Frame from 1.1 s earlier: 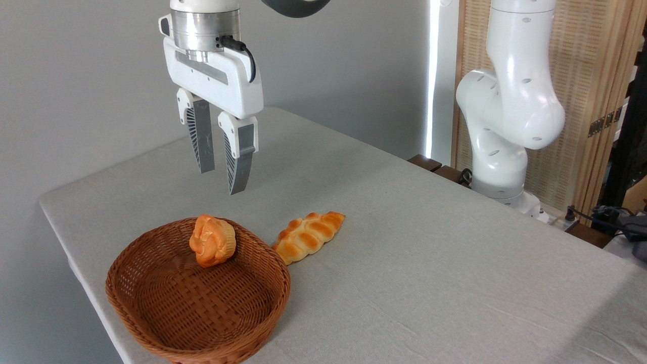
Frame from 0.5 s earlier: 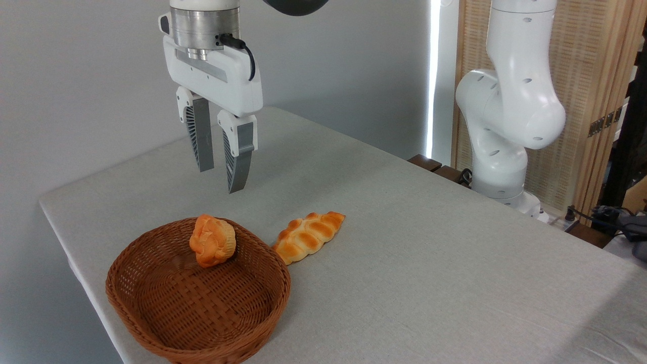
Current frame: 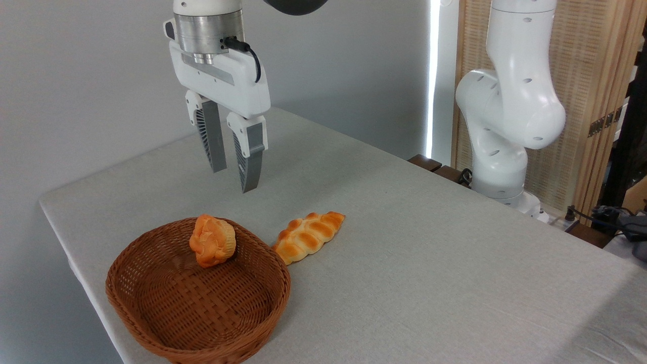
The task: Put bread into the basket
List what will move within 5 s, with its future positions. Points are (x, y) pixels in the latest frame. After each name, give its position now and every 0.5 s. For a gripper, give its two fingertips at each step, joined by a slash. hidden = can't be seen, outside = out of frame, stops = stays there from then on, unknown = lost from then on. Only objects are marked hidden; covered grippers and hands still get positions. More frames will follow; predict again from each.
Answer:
robot gripper: (219, 170)/(250, 190) (234, 166)/(264, 184) (235, 165)/(266, 184) (234, 164)/(266, 183) (233, 162)/(266, 181) (248, 170)/(282, 189) (280, 194)/(314, 212) (293, 213)/(325, 233) (288, 217)/(318, 236) (288, 226)/(318, 245) (284, 226)/(313, 246)

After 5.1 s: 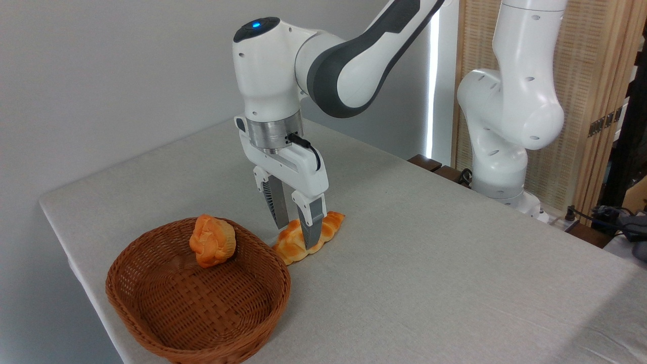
braided bread loaf: (307, 236) (307, 236) (307, 236) (307, 236) (306, 228) (279, 202) (242, 198) (210, 213) (198, 234) (199, 259) (201, 284)
robot gripper: (283, 226)/(312, 247) (284, 230)/(313, 250) (285, 231)/(313, 251) (289, 234)/(308, 247) (289, 224)/(307, 236) (263, 196)/(280, 209) (228, 190)/(245, 204) (200, 202)/(216, 219) (185, 214)/(203, 234) (179, 226)/(201, 249) (173, 237)/(199, 265)

